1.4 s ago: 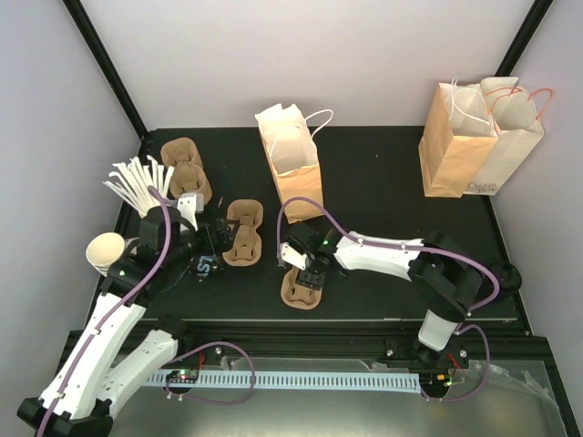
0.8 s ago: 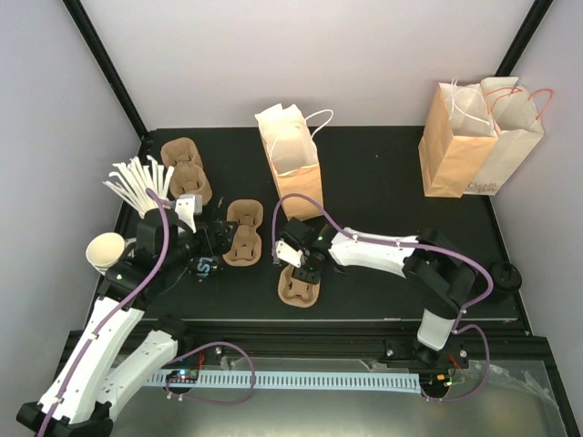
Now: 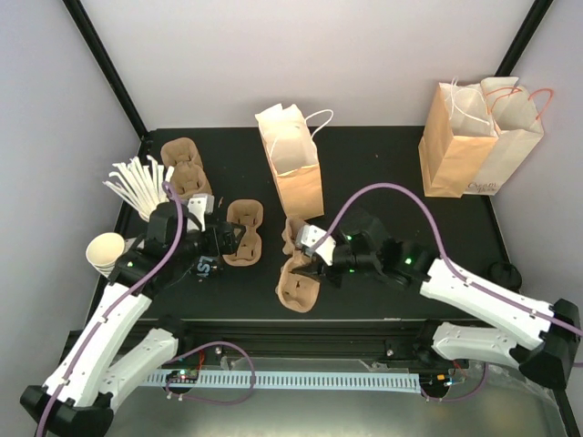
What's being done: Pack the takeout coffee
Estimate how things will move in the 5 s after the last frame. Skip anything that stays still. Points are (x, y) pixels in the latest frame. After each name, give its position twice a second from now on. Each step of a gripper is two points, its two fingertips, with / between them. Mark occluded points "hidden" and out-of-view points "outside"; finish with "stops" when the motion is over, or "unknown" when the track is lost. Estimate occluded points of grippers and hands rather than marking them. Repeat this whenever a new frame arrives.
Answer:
brown paper bag with white handles: (292, 164) (292, 164) (292, 164) (293, 164) (294, 165) (292, 174) (293, 187) (306, 205) (314, 217) (318, 220) (311, 236)
brown pulp cup carrier: (299, 265) (324, 244) (349, 224) (369, 206) (371, 206) (354, 202) (337, 183) (329, 178) (324, 195) (327, 217) (328, 216)
left gripper: (246, 228)/(239, 249) (259, 214)/(252, 233) (272, 200)/(265, 218) (283, 176)/(277, 195) (283, 143)/(279, 167) (275, 144)/(272, 166) (276, 159)/(272, 171) (286, 173)/(283, 179) (297, 185)/(294, 190) (305, 196)/(302, 200) (298, 205)/(295, 209)
right gripper: (292, 270)/(302, 264) (317, 253)/(326, 248) (342, 236)/(350, 231) (362, 220)/(369, 217) (364, 219)/(371, 215) (347, 212)/(354, 208) (332, 189)/(338, 184) (325, 180)/(331, 175) (318, 199)/(324, 195) (317, 223)/(322, 218) (323, 219)/(329, 214)

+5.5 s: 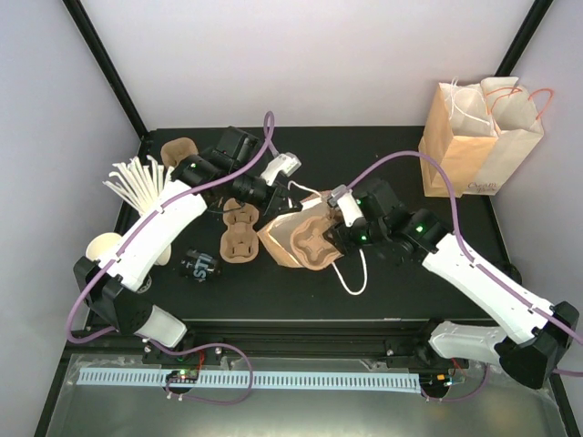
brown paper bag with white handles: (303, 230) (303, 219) (309, 229) (312, 234) (310, 233) (309, 232) (311, 229) (311, 231) (310, 232) (318, 234) (323, 233)
brown pulp cup carrier: (329, 229) (327, 231) (320, 227) (316, 239) (312, 240) (310, 237) (308, 234) (308, 235) hidden hidden hidden
left gripper: (302, 207)/(299, 210) (303, 207)/(301, 210) (308, 205)/(305, 209) (314, 205)/(311, 208) (313, 200)/(310, 204) (317, 198)/(314, 201) (317, 189)/(315, 193) (329, 186)/(327, 191) (346, 186)/(344, 190) (336, 204)/(334, 208) (313, 195)/(309, 202)
right gripper: (322, 236)/(328, 230) (321, 236)/(326, 230) (318, 229)/(323, 224) (314, 242)/(319, 237) (307, 244)/(313, 238) (306, 240)/(311, 234) (305, 236)/(310, 231) (304, 236)/(309, 230) (308, 236)/(313, 230) stops

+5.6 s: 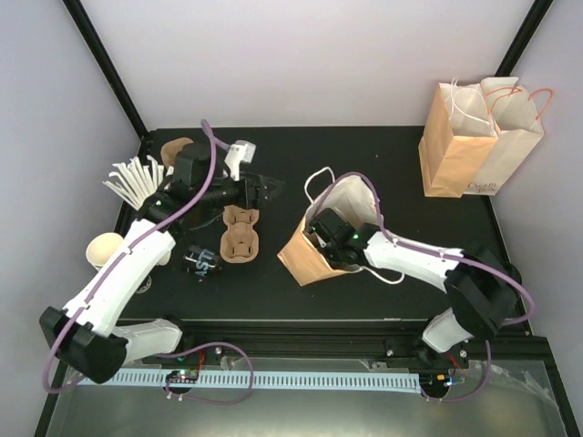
brown paper bag with white handles: (329, 231) (322, 231) (315, 230) (310, 229) (311, 229) (310, 227) (316, 228) (317, 234) (329, 240) (337, 234) (343, 230)
brown pulp cup carrier: hidden hidden hidden hidden hidden hidden hidden (311, 241) (321, 237) (328, 225) (328, 214)
left gripper: (285, 184)/(280, 194) (292, 186)/(287, 194) (298, 187)/(294, 194) (307, 184)/(303, 191) (300, 174)/(296, 181) (294, 171)/(290, 178) (293, 175)/(289, 182) (295, 177)/(290, 184) stops
right gripper: (307, 239)/(313, 235) (303, 242)/(310, 237) (300, 244)/(306, 239) (297, 246)/(303, 241) (298, 248)/(304, 243) (296, 244)/(303, 240) (304, 245)/(310, 240) (304, 245)/(311, 240) (310, 243)/(317, 239) (310, 235)/(316, 231) (316, 221)/(321, 216)

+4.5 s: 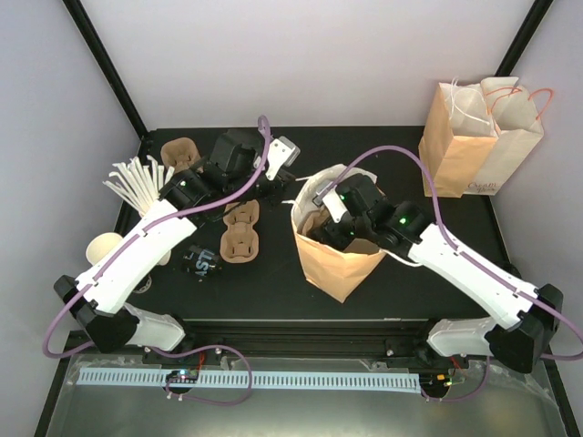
brown paper bag with white handles: (338, 234) (341, 230) (315, 228) (311, 228) (310, 228) (309, 229) (307, 227) (305, 226) (303, 228) (299, 230) (295, 229)
brown pulp cup carrier: (328, 224) (328, 213) (325, 203) (321, 196) (314, 199) (310, 214) (314, 220) (310, 226) (304, 230) (300, 234) hidden
left gripper: (293, 179)/(289, 186) (292, 180)/(287, 186) (284, 177)/(280, 183) (285, 178)/(280, 184) (285, 178)/(280, 185) (285, 177)/(279, 184) (282, 175)/(277, 182) (276, 170)/(271, 177) (276, 167)/(271, 174) stops
right gripper: (310, 235)/(316, 230) (315, 220)/(321, 216) (311, 211)/(317, 206) (309, 203)/(315, 199) (308, 200)/(313, 196) (305, 210)/(310, 205) (309, 215)/(314, 210) (307, 224)/(313, 220) (301, 233)/(307, 229) (297, 238)/(303, 233) (292, 242)/(299, 238)

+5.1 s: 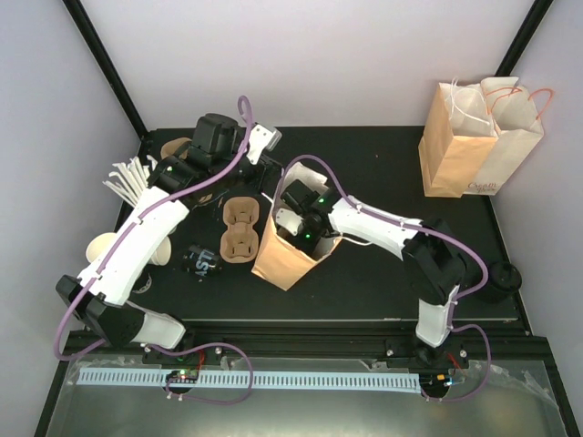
brown paper bag with white handles: (294, 229) (290, 229) (290, 229) (291, 233) (293, 238) (294, 243) (300, 247) (306, 250) (310, 249) (310, 249) (314, 246)
left gripper: (278, 165)/(273, 172) (274, 165)/(270, 172) (263, 165)/(259, 172) (261, 166)/(257, 173) (259, 167)/(254, 174) (257, 168)/(252, 176) (260, 172)/(255, 179) (263, 176)/(258, 182) (265, 178)/(260, 184) stops
right gripper: (291, 244)/(297, 239) (286, 248)/(292, 243) (285, 249)/(292, 245) (287, 253)/(294, 248) (289, 257)/(296, 252) (291, 260)/(298, 256) (295, 261)/(301, 257) (299, 262)/(305, 257) (302, 259)/(309, 255) (302, 256)/(308, 252) (299, 247)/(305, 242)

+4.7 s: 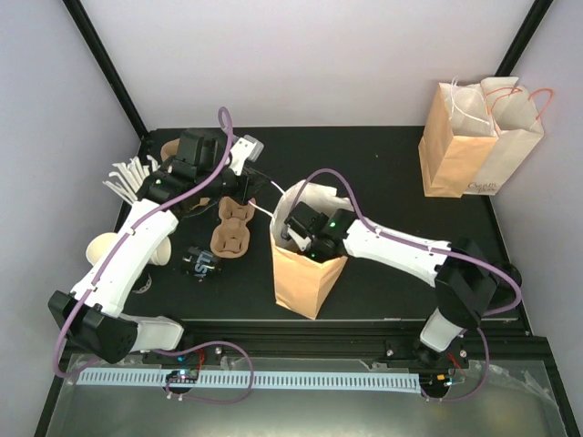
brown paper bag with white handles: (310, 249) (317, 243) (324, 241) (330, 244) (322, 237) (304, 233) (295, 227) (286, 219) (277, 211) stops
brown pulp cup carrier: hidden hidden (309, 222) (309, 216) (306, 221) (312, 211) (322, 208) (344, 213) (366, 218) (360, 248) (347, 260)
left gripper: (268, 179)/(262, 185) (268, 179)/(262, 185) (268, 179)/(262, 185) (268, 179)/(262, 185) (268, 179)/(262, 185) (268, 179)/(262, 185) (263, 176)/(258, 182) (254, 171)/(249, 178) (245, 165)/(241, 174) (241, 163)/(237, 172) (252, 166)/(246, 184)
right gripper: (302, 255)/(308, 250) (296, 240)/(303, 236) (294, 230)/(302, 227) (297, 226)/(306, 228) (299, 229)/(310, 237) (303, 216)/(310, 216) (309, 215)/(316, 214) (328, 220)/(334, 223) (346, 225)/(353, 232) (339, 248)/(347, 259) (329, 256)/(337, 270)

